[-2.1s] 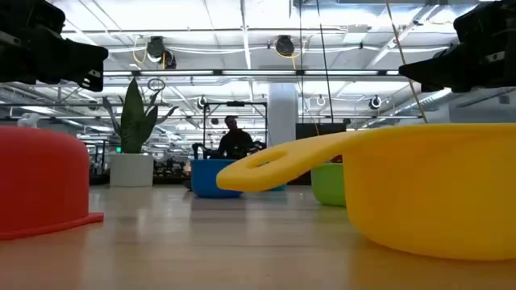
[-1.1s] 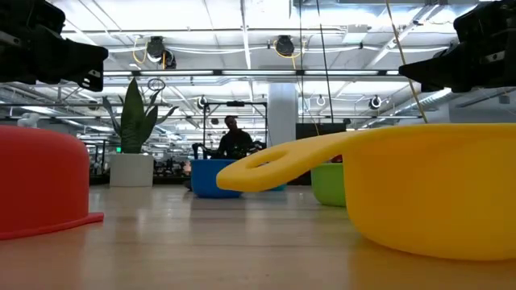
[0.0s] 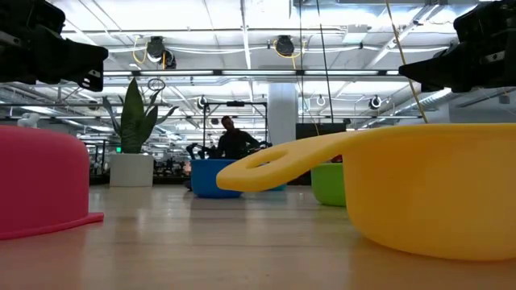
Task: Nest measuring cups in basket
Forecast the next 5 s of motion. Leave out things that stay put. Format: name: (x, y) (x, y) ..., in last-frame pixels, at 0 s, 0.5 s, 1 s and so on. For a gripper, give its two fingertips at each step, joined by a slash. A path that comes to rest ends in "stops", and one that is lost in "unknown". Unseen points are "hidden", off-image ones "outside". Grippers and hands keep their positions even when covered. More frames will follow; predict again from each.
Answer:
robot's right gripper: (403, 88)/(403, 88) (404, 88)/(404, 88) (403, 88)/(403, 88) (403, 88)/(403, 88) (403, 88)/(403, 88) (404, 88)/(404, 88) (403, 88)/(403, 88) (402, 75)/(402, 75) outside (366, 13)/(366, 13) (354, 46)/(354, 48)

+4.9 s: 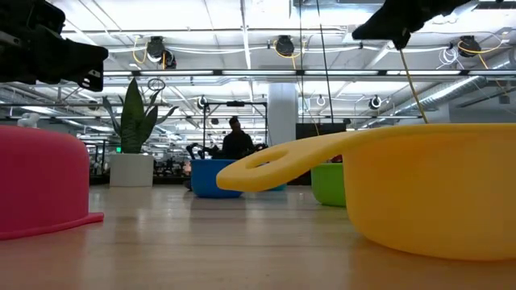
robot's left gripper: (106, 53)/(106, 53) (107, 49)/(106, 49) (102, 12)/(101, 12) outside outside outside outside outside outside outside outside
robot's right gripper: (354, 38)/(354, 39) (349, 60)/(349, 68) (332, 49)/(331, 59) (338, 36)/(336, 48) (347, 31)/(344, 45) (357, 57)/(355, 72) (354, 51)/(352, 66) stops

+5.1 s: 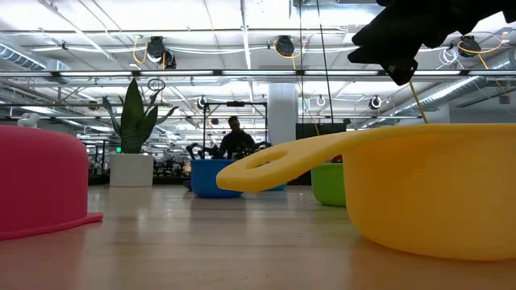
red measuring cup: (40, 182) (42, 179) (89, 125) (136, 71) (176, 25) (187, 14) (199, 2) (200, 1) (203, 5) (213, 9) (211, 4)
robot's right gripper: (354, 51)/(351, 65) (354, 51)/(351, 65) (348, 42)/(345, 56) (344, 26)/(340, 41) (343, 23)/(339, 38) (325, 6)/(319, 26) outside/(265, 24) outside/(259, 14) outside/(261, 6) outside/(261, 5) outside

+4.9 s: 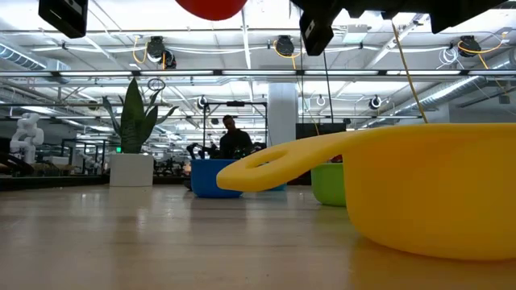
red measuring cup: (211, 4) (212, 5) (204, 18) (159, 65) (106, 121) (107, 150) (115, 160) (119, 160) stops
robot's left gripper: outside outside outside outside outside outside outside (76, 42)/(19, 26) (64, 134)/(17, 142) (58, 184)/(15, 216) (67, 194)/(41, 217)
robot's right gripper: outside outside outside (234, 64)/(234, 64) (164, 111)/(164, 111) (172, 134)/(172, 134) (175, 141)/(176, 142) stops

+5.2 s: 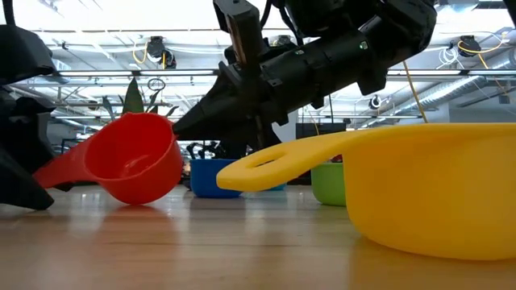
red measuring cup: (123, 160) (115, 148) (106, 136) (97, 124) (93, 69) (79, 157) (96, 161) (114, 166) (127, 169) (134, 171) (141, 173)
robot's left gripper: (70, 195)/(50, 215) (66, 201)/(55, 211) (52, 193)/(47, 196) outside outside outside (33, 160)/(1, 119) (66, 155)/(28, 118) (110, 165)/(81, 145) (130, 139)/(99, 137) (87, 147)/(49, 152)
robot's right gripper: (183, 149)/(183, 150) (187, 157)/(192, 165) (191, 138)/(207, 160) (226, 49)/(235, 82) outside outside outside outside outside outside outside

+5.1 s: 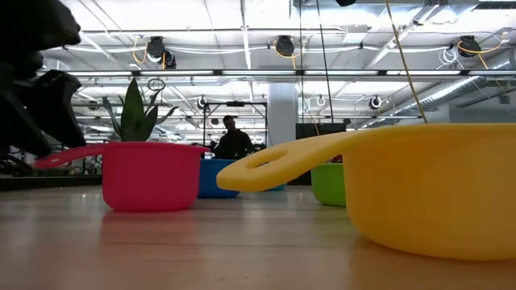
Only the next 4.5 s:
red measuring cup: (143, 173) (147, 172) (148, 173) (149, 173) (149, 173) (149, 173) (158, 173) (166, 174) (173, 174) (173, 174)
robot's left gripper: (84, 152)/(49, 160) (78, 162)/(37, 162) (86, 136)/(39, 128) (51, 156)/(5, 151) (65, 177)/(31, 178) (104, 193)/(87, 203) (138, 181)/(132, 185) (144, 172)/(133, 177) (131, 135)/(112, 119) (185, 37)/(184, 6)
robot's right gripper: outside outside outside outside outside outside outside outside (285, 38)/(289, 56) (277, 122)/(288, 129)

